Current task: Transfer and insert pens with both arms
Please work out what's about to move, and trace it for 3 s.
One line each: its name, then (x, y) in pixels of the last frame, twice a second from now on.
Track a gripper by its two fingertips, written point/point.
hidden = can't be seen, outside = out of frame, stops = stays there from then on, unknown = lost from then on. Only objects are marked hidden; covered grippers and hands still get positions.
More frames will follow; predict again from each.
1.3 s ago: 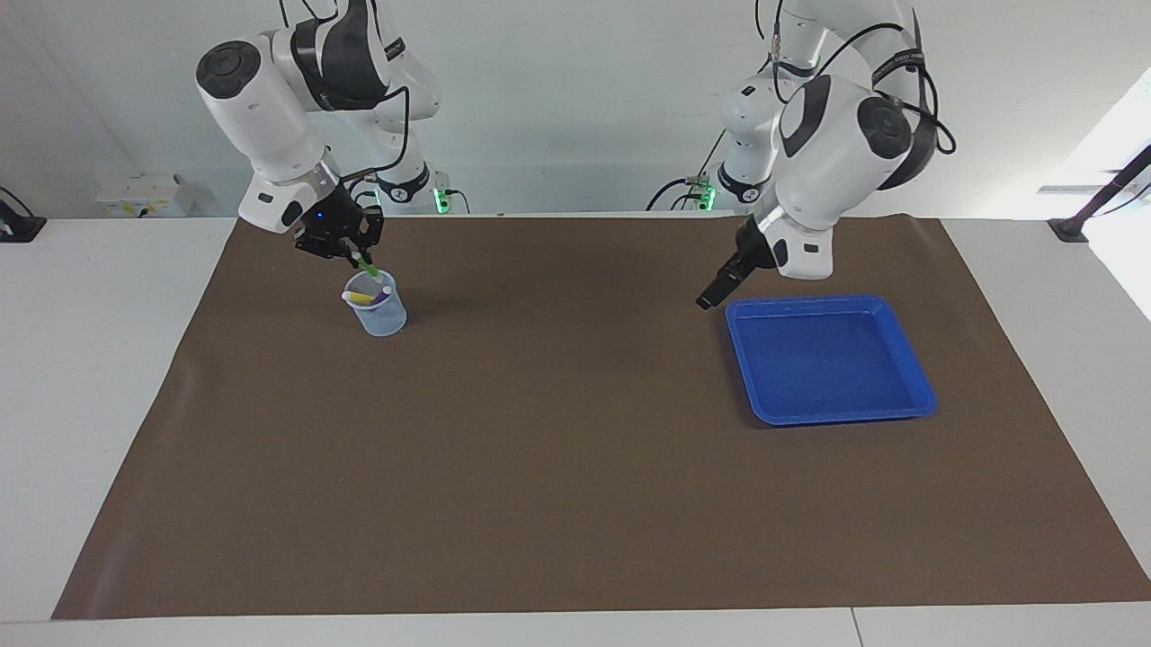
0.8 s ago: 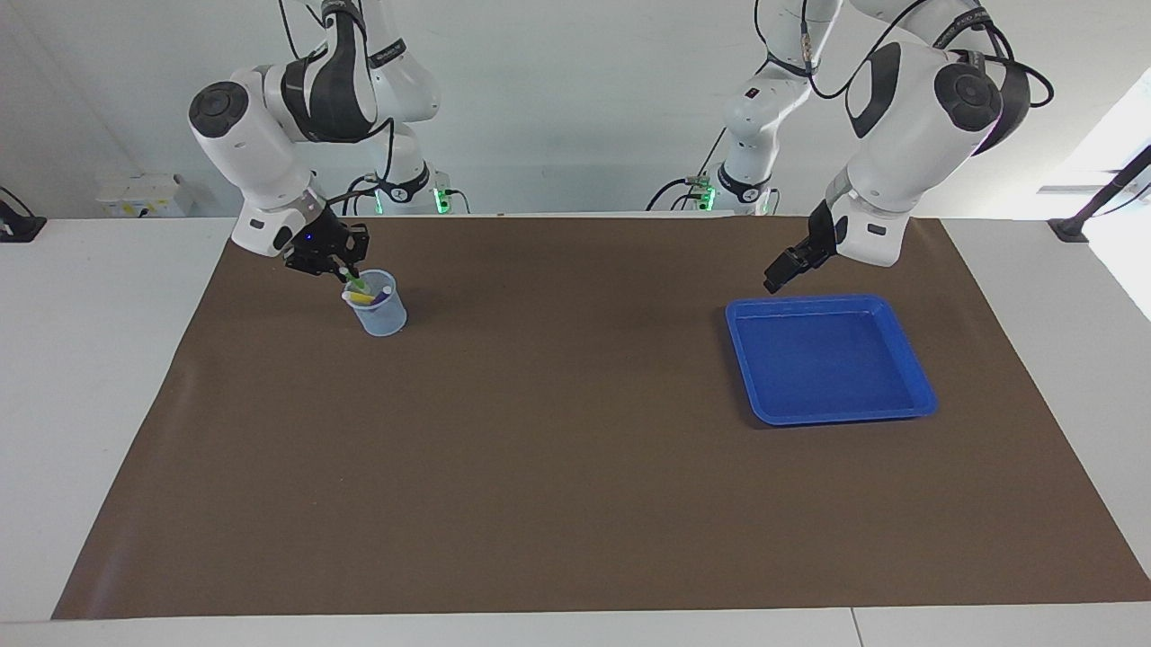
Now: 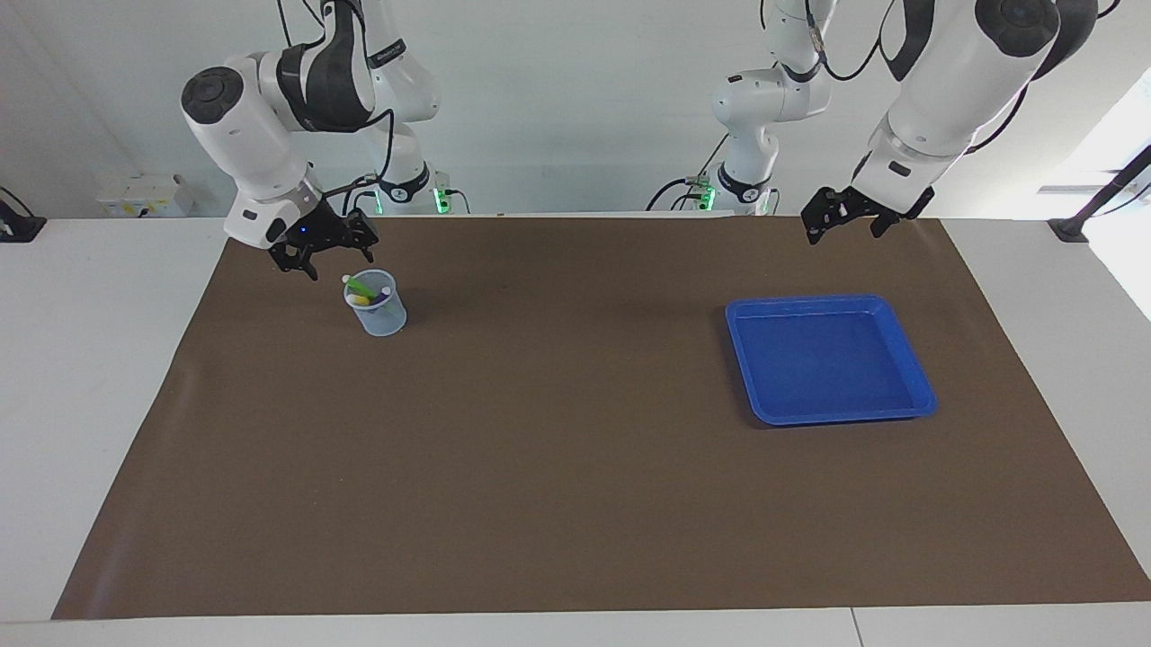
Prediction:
robot's left gripper: (811, 241)/(869, 233) (826, 216)/(887, 214) (811, 231)/(871, 232) stops
robot's right gripper: (322, 277)/(369, 262) (256, 236)/(318, 223) (247, 252)/(311, 242) (241, 258)/(305, 251) (224, 247)/(291, 240) (220, 246)/(288, 239) (214, 241)/(282, 236)

